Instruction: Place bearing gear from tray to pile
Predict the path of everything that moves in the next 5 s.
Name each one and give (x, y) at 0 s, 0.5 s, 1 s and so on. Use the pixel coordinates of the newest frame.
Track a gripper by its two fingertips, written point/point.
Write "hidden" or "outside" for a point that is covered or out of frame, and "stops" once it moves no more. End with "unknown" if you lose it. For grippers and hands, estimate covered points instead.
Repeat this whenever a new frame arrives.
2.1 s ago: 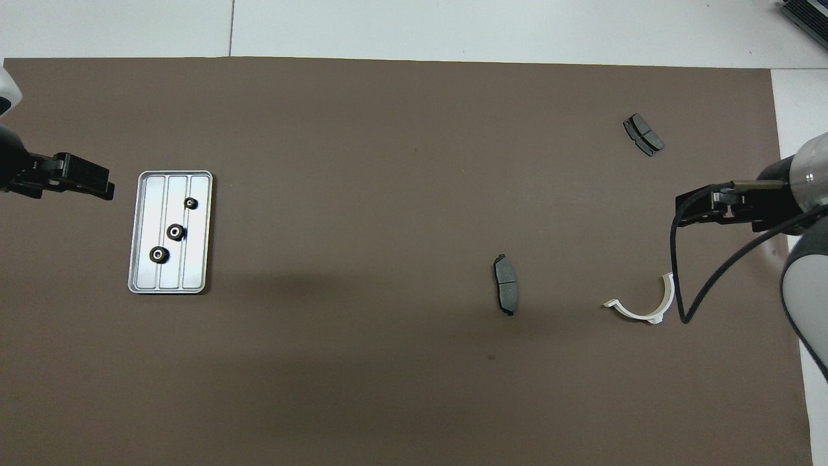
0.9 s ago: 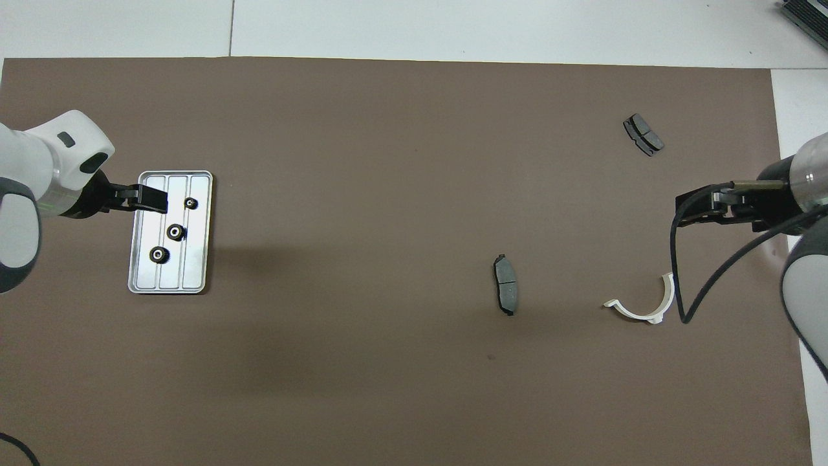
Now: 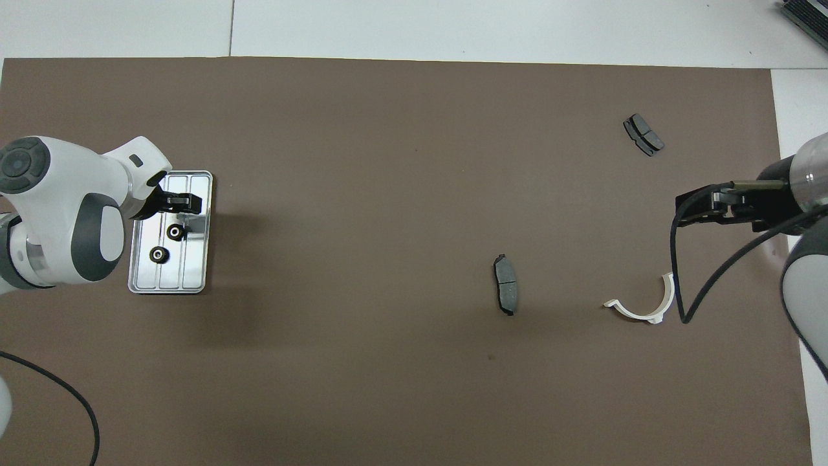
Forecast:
small black bearing gear: hidden (190, 203) (190, 203) (190, 203) (190, 203) (189, 200) (244, 186) (337, 210) hidden (388, 261) (388, 261)
robot's left gripper: (194, 206)/(161, 205) (192, 200)/(166, 199) (194, 198)/(170, 198) (195, 198)/(175, 197) (196, 197)/(181, 196) (189, 192)/(178, 192) (236, 181)/(224, 181) (353, 221)/(341, 221) (393, 251)/(374, 250) (351, 202)/(305, 208) (227, 181)/(179, 184)
robot's right gripper: (753, 222)/(681, 217) (753, 222)/(681, 217) (753, 222)/(681, 217) (753, 222)/(681, 217) (753, 222)/(681, 217) (753, 222)/(681, 217) (753, 222)/(681, 217) (753, 222)/(681, 217) (753, 222)/(681, 217) (752, 223)/(680, 219) (653, 227)/(587, 229)

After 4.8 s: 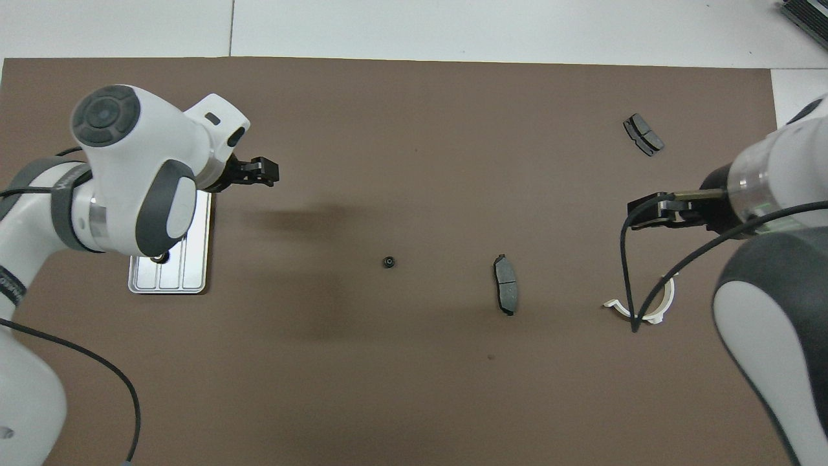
black bearing gear: hidden (176, 232) (176, 232) (176, 232) (176, 232) (176, 232) (178, 224) (255, 209) (324, 214) (359, 241) (380, 258)
robot's left gripper: (267, 179)/(219, 185) (191, 203)/(146, 203) (185, 225)/(147, 224) (183, 229)/(157, 229) (184, 234)/(162, 234) (181, 235)/(165, 235) (177, 212)/(160, 211) (233, 190)/(216, 191) (343, 222)/(326, 224) (392, 259)/(364, 260) (333, 207)/(287, 217)
robot's right gripper: (708, 221)/(638, 221) (556, 245)/(496, 245) (458, 259)/(408, 256) (419, 266)/(374, 263) (407, 261)/(375, 259) (403, 256)/(379, 255) (402, 258)/(381, 257) (409, 245)/(398, 244) (505, 195)/(494, 193) (589, 198)/(578, 197) (635, 200)/(624, 200)

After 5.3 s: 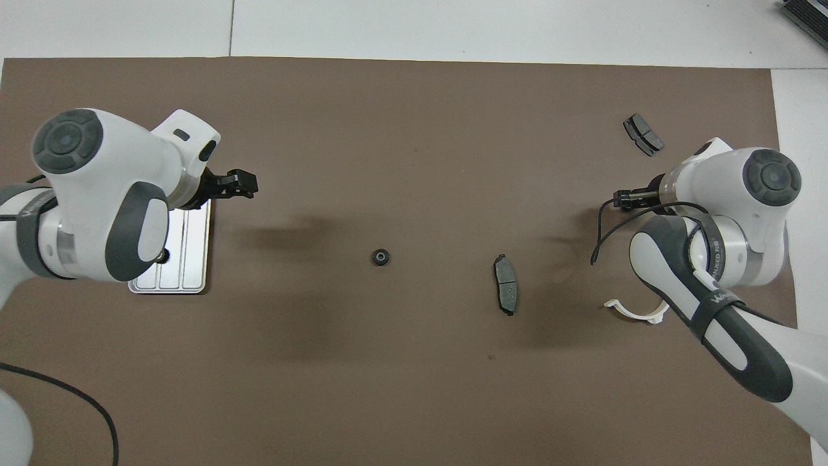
black bearing gear: (380, 258) (380, 258) (380, 258) hidden hidden hidden hidden hidden hidden (564, 243) (563, 245)
black bearing gear: (159, 255) (159, 255) (159, 255) (159, 255) (159, 255) (159, 255) (171, 237) (199, 212) (344, 228) (369, 245) (369, 245)
robot's left gripper: (248, 190)/(200, 202) (171, 215)/(123, 220) (175, 236)/(134, 241) (170, 247)/(138, 250) (163, 254)/(137, 257) (163, 255)/(144, 257) (160, 246)/(143, 247) (227, 208)/(209, 210) (344, 229)/(327, 230) (371, 227)/(332, 230) (253, 181)/(201, 185)
robot's right gripper: (646, 198)/(621, 199) (613, 193)/(566, 195) (507, 220)/(460, 218) (439, 236)/(391, 233) (401, 254)/(357, 253) (393, 250)/(366, 250) (394, 251)/(368, 251) (394, 247)/(378, 247) (487, 207)/(470, 205) (557, 222)/(541, 221) (580, 238)/(553, 237)

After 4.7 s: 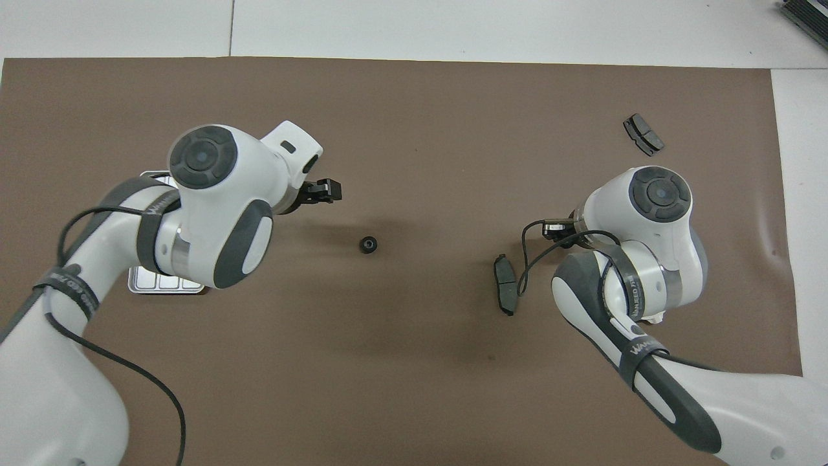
black bearing gear: (369, 245) (369, 245) (369, 245) hidden hidden hidden hidden hidden hidden hidden (586, 177)
robot's left gripper: (329, 196)/(282, 202) (189, 184)/(133, 188) (130, 193)/(64, 199) (124, 200)/(56, 205) stops
robot's right gripper: (574, 235)/(558, 234) (586, 229)/(543, 227) (511, 221)/(463, 221) (418, 236)/(371, 233) (389, 236)/(344, 235) (389, 246)/(351, 245) (385, 244)/(361, 244) (389, 233)/(373, 233) (492, 179)/(475, 179) (586, 171)/(570, 173) (609, 169)/(574, 172)

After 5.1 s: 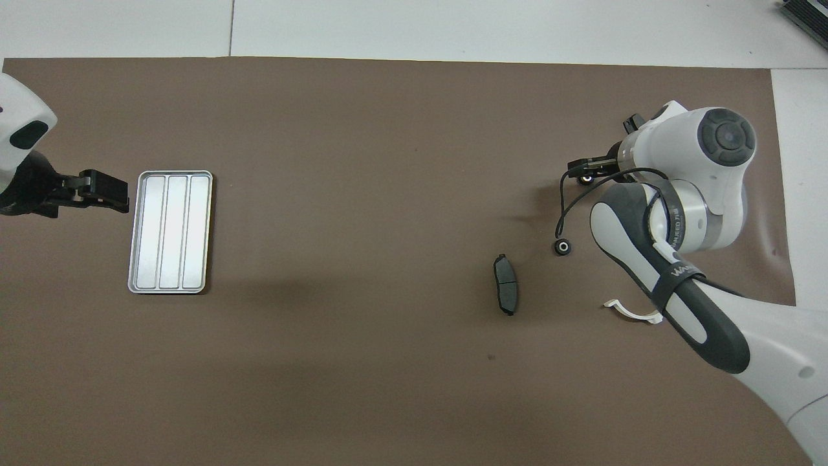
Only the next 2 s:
robot's right gripper: (619, 166)/(578, 169) (694, 171)/(636, 172) (757, 201)/(687, 201) (763, 217)/(692, 216) (759, 217)/(689, 216)

